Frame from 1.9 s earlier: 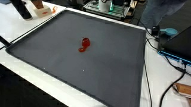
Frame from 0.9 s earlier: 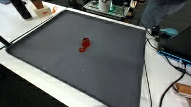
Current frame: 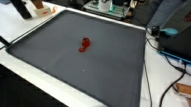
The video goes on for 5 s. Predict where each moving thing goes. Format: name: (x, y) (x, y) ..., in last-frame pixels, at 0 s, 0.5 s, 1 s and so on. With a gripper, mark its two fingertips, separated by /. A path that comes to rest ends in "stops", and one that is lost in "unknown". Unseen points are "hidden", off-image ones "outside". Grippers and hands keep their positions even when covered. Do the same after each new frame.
thin wooden stick: hidden hidden hidden hidden hidden hidden hidden (80, 23) (78, 32) (76, 37) (75, 38)
gripper: outside outside outside outside outside outside (80, 5)/(82, 4) (76, 18)/(78, 17) (74, 28)/(75, 27) (73, 33)/(74, 32) (73, 35)/(74, 34)

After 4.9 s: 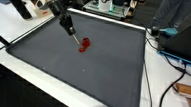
thin wooden stick: (76, 38) (75, 38) (76, 36) (76, 30) (75, 23) (75, 19) (75, 19) (75, 18) (77, 18) (80, 23) (80, 27)
gripper: (73, 35)/(74, 34) (72, 35)/(73, 34) (73, 31)/(74, 31) (73, 22)/(74, 22) (72, 16)/(74, 16) (74, 13)/(75, 15) (72, 15)/(74, 17) (73, 15)/(74, 16) (78, 13)/(79, 15) (81, 20)/(81, 22) (78, 25)/(79, 27)

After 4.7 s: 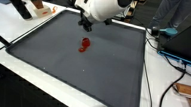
thin wooden stick: (81, 25) (79, 28) (78, 31) (75, 32) (75, 31) (78, 27) (81, 24) (85, 21) (87, 20) (88, 20) (88, 22)
gripper: (80, 23)/(81, 24) (77, 26)/(78, 28) (76, 28)/(77, 30) (74, 30)/(74, 32) (73, 28)/(74, 30) (76, 23)/(77, 25) (79, 18)/(81, 20) (83, 15)/(84, 16) (85, 14)/(86, 14) (85, 13)/(87, 14) (85, 16)/(86, 17)

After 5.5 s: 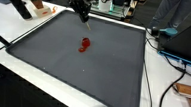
thin wooden stick: (88, 25) (87, 30) (85, 34) (85, 37) (86, 39) (87, 39) (87, 39) (87, 39) (86, 39) (86, 38) (85, 34)
gripper: (85, 20)/(86, 21) (84, 25)/(85, 26) (82, 30)/(83, 31) (81, 34)/(83, 34) (83, 36)/(84, 37) (84, 36)/(85, 37) (83, 37)/(85, 37) (83, 37)/(84, 37) (83, 37)/(84, 38) (82, 37)/(84, 37) (80, 31)/(82, 31)

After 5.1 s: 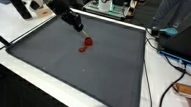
thin wooden stick: (85, 33) (82, 27) (81, 23) (82, 22) (83, 22) (83, 22) (84, 21) (86, 14) (86, 21) (86, 29) (86, 37)
gripper: (80, 29)/(81, 30) (77, 22)/(79, 22) (77, 17)/(79, 17) (79, 15)/(81, 16) (80, 15)/(82, 16) (80, 15)/(82, 16) (80, 15)/(82, 16) (80, 9)/(82, 9) (79, 15)/(80, 13) (80, 25)/(81, 24) (80, 35)/(81, 34)

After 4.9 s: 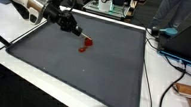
thin wooden stick: (86, 36) (88, 42) (90, 41) (93, 39) (93, 34) (91, 30) (88, 28) (83, 30) (81, 33) (80, 34) (78, 35)
gripper: (80, 34)/(81, 33) (82, 40)/(83, 40) (85, 41)/(86, 41) (88, 38)/(89, 37) (88, 33)/(89, 32) (85, 27)/(86, 27) (83, 24)/(84, 24) (78, 26)/(80, 26) (76, 28)/(77, 29) (75, 28)/(77, 29) (72, 30)/(73, 31)

